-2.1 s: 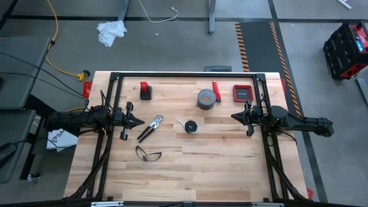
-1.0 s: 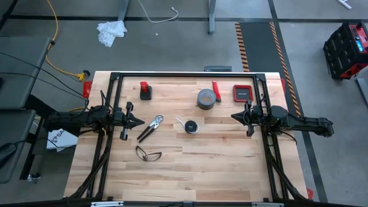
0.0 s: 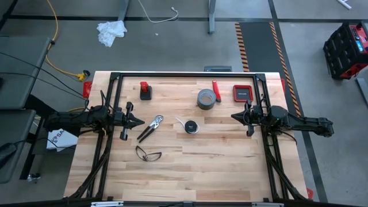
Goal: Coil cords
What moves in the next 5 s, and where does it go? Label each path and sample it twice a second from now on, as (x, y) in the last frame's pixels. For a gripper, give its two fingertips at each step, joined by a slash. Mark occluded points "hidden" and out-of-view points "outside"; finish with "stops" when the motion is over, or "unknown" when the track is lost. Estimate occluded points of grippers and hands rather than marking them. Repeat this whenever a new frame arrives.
robot's left gripper: (144, 123)/(144, 123) (144, 123)/(144, 123) (144, 123)/(144, 123) (144, 123)/(144, 123) (144, 123)/(144, 123) (144, 123)/(144, 123) (144, 123)/(144, 123) (144, 123)/(144, 123) (144, 123)/(144, 123) (140, 105)/(140, 105) (159, 97)/(159, 97)

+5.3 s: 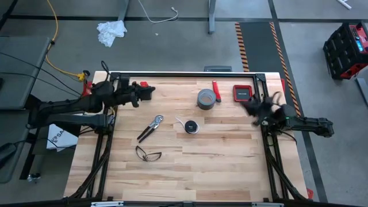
black spool of white cord: (191, 127) (191, 127) (191, 127) (191, 127) (191, 127) (191, 127) (192, 127) (192, 127) (192, 122) (187, 111) (173, 97)
robot's left gripper: (155, 88)/(155, 88) (157, 93)/(157, 93) (152, 97)/(153, 98) (160, 107)/(162, 111) (171, 122)/(175, 124) (177, 129)/(181, 127) (185, 128)/(189, 126) (186, 127)/(190, 125) (189, 121)/(189, 121) (179, 113)/(179, 113) (165, 96)/(165, 96)
robot's right gripper: (240, 101)/(240, 101) (227, 94)/(227, 94) (217, 100)/(219, 98) (217, 113)/(221, 105) (226, 113)/(230, 105) (228, 118)/(233, 111) (226, 118)/(231, 111) (226, 117)/(230, 111) (225, 117)/(229, 111) (211, 115)/(213, 109) (206, 105)/(205, 99)

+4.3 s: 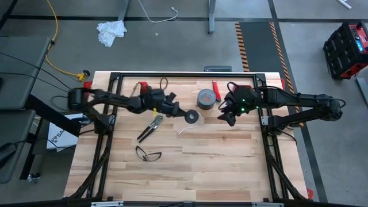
black spool of white cord: (192, 117) (179, 103) (172, 91) (187, 88) (187, 79) (184, 82) (183, 75) (181, 67) (180, 61) (185, 60) (189, 59)
robot's left gripper: (187, 115)/(187, 115) (175, 107)/(175, 107) (167, 85)/(167, 85) (180, 85)/(180, 85) (181, 75)/(181, 75) (178, 84)/(178, 84) (179, 95)/(179, 95) (179, 74)/(179, 74) (174, 57)/(174, 57) (178, 50)/(178, 50) (182, 59)/(182, 59)
robot's right gripper: (217, 118)/(221, 112) (207, 110)/(207, 104) (211, 97)/(207, 92) (210, 87)/(210, 86) (198, 95)/(198, 95) (200, 87)/(200, 87) (196, 85)/(196, 85) (196, 87)/(196, 87) (217, 81)/(217, 81) (197, 74)/(197, 74) (197, 67)/(197, 67)

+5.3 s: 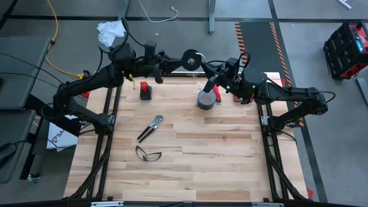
black spool of white cord: (191, 60) (193, 79) (190, 87) (185, 80) (181, 80) (174, 79) (166, 76) (165, 72) (165, 72) (165, 75) (170, 78)
robot's left gripper: (185, 62)/(185, 62) (187, 79)/(187, 79) (184, 91)/(184, 91) (177, 75)/(177, 75) (171, 78)/(171, 78) (167, 80)/(167, 80) (158, 76)/(158, 76) (158, 72)/(158, 72) (158, 72)/(158, 72) (158, 75)/(158, 75) (165, 77)/(165, 77)
robot's right gripper: (201, 63)/(201, 63) (205, 59)/(205, 59) (203, 60)/(203, 60) (202, 64)/(202, 64) (209, 70)/(209, 70) (211, 78)/(211, 78) (211, 78)/(211, 78) (211, 79)/(211, 79) (213, 81)/(213, 81) (216, 87)/(216, 87) (204, 78)/(204, 78)

